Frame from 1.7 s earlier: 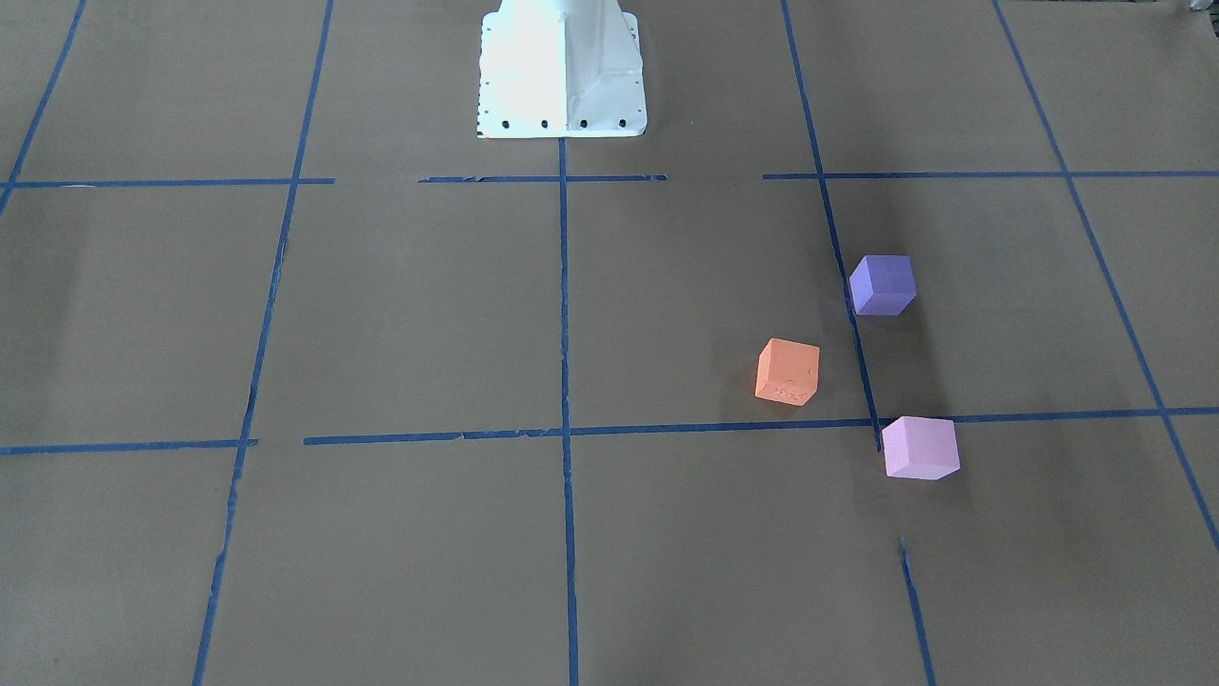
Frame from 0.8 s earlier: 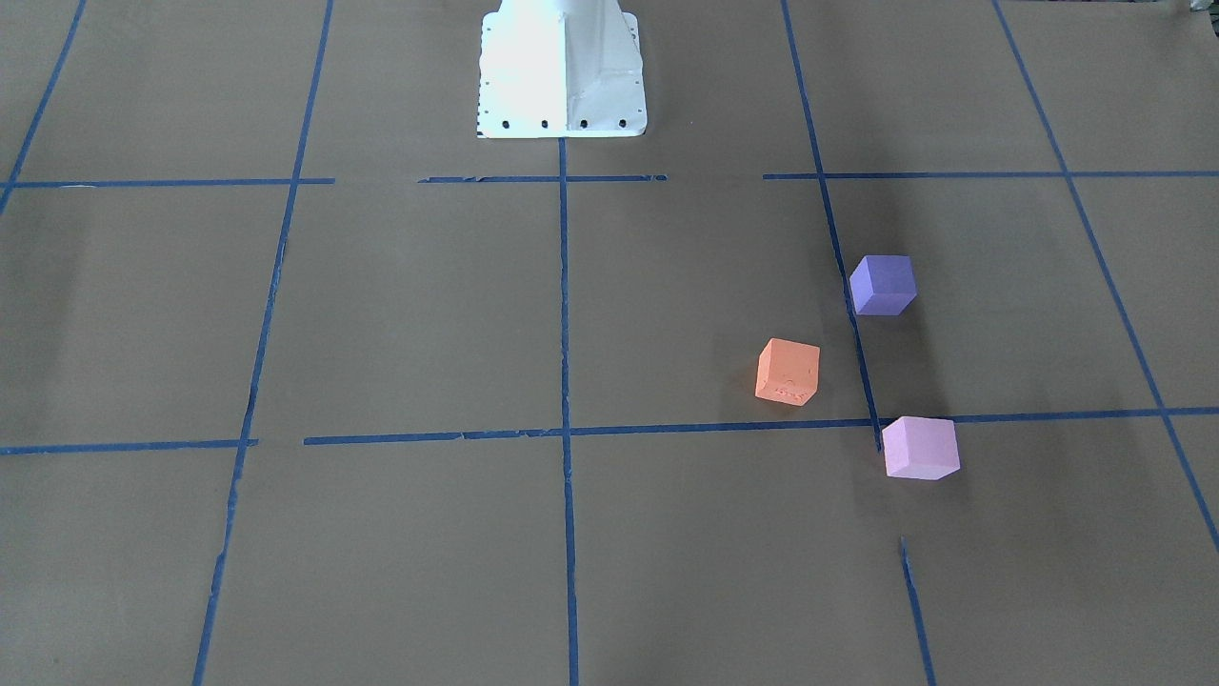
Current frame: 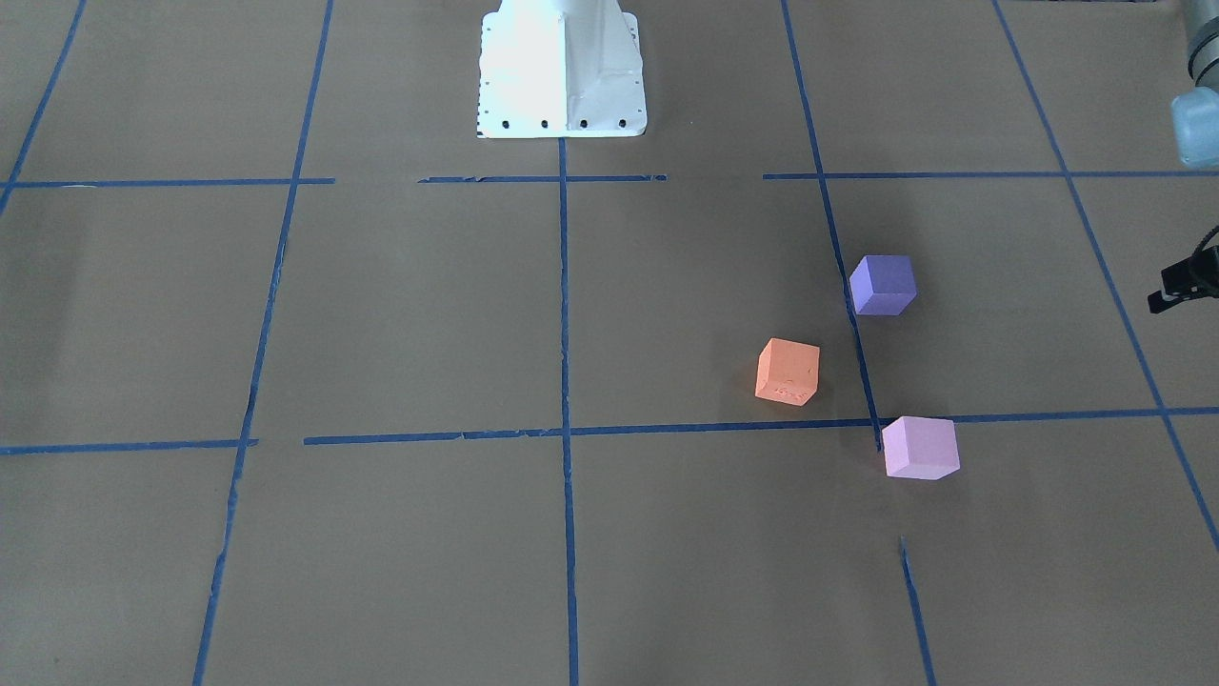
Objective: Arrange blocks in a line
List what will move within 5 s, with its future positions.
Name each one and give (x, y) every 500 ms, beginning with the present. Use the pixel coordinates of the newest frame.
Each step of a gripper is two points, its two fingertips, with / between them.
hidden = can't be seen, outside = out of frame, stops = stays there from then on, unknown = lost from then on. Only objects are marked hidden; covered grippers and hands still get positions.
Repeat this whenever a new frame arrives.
orange cube: (787, 372) (787, 372) (787, 372) (787, 372) (787, 372) (787, 372) (787, 372) (786, 372) (785, 372) (849, 369) (937, 361)
robot's left gripper: outside/(1150, 306) (1123, 349)/(1051, 332) (1010, 365)/(938, 347) (908, 361)/(839, 341) (852, 373)/(785, 352) (828, 375)/(763, 356) (823, 374)/(759, 355) (820, 378)/(757, 360) (805, 377)/(760, 363) (848, 376)/(806, 365) (981, 356)/(935, 348)

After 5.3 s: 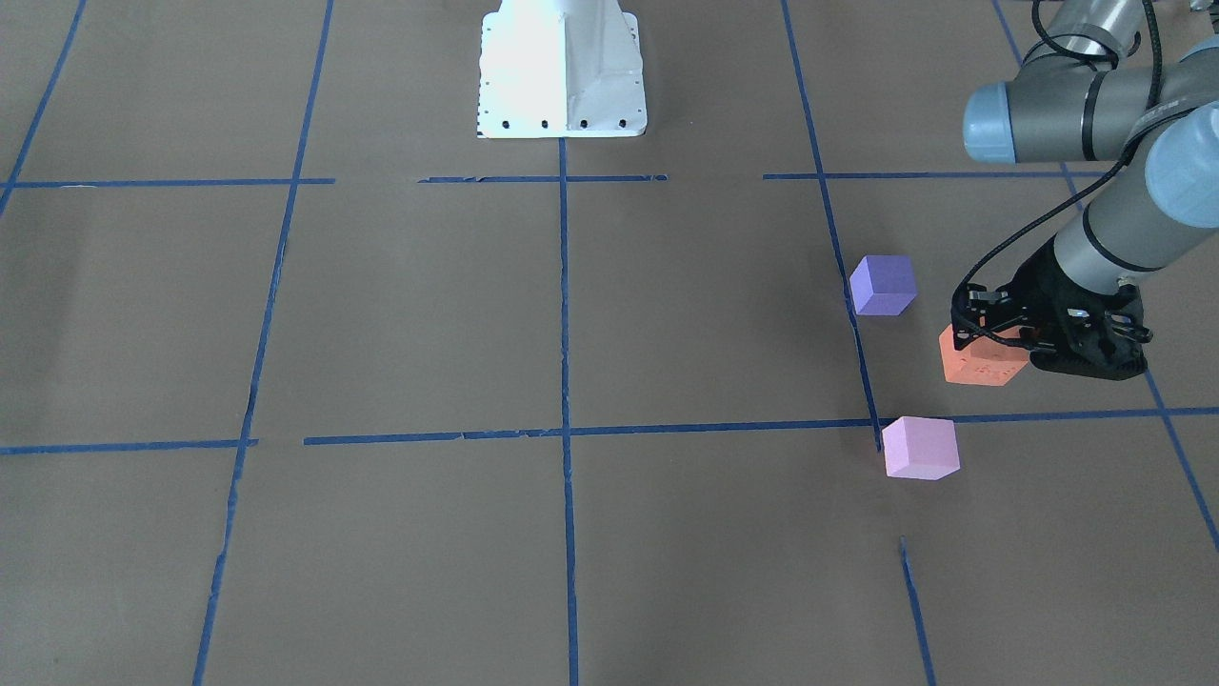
orange cube: (983, 354) (948, 352) (918, 351) (902, 353) stops
robot's left gripper: (1001, 351)/(956, 344) (967, 345)/(926, 339) (930, 353)/(893, 347) (916, 354)/(879, 348) (915, 353)/(878, 348) (911, 355)/(874, 349) (913, 355)/(877, 349) (916, 356)/(880, 351) (925, 358)/(873, 350) (948, 360)/(885, 353) (1025, 350)/(956, 346)

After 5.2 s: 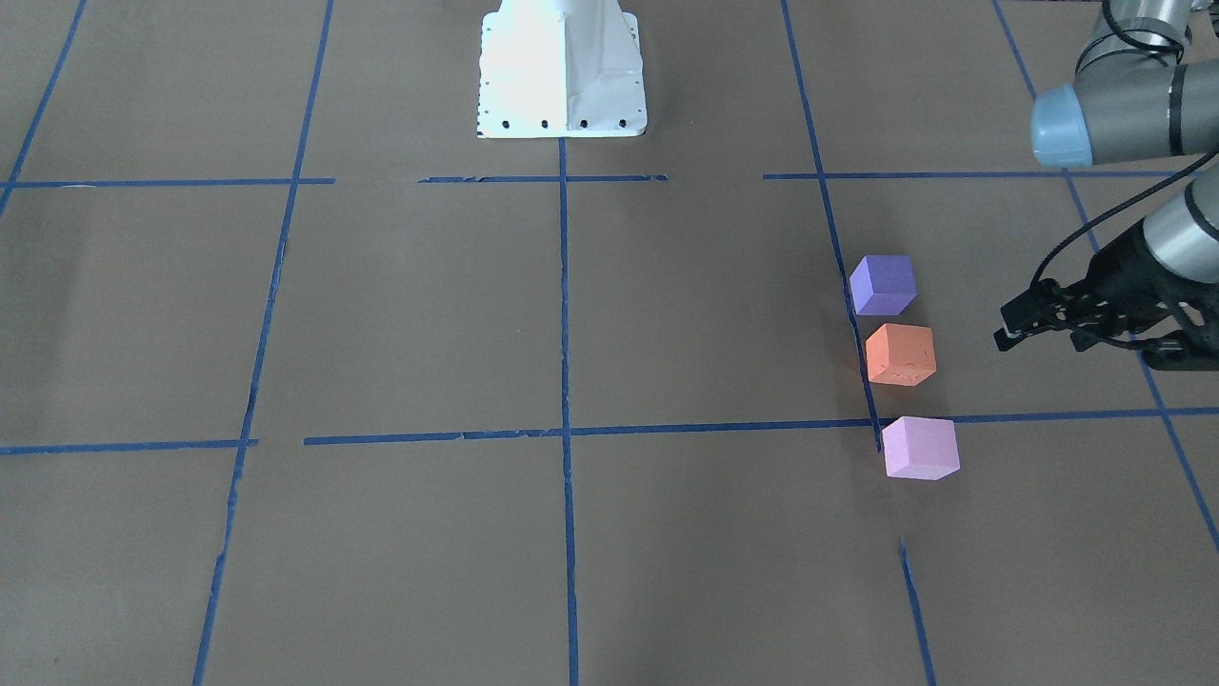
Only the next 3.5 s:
robot's left gripper: (1071, 345)/(1001, 344) (1197, 317)/(1130, 323) outside outside outside outside outside outside

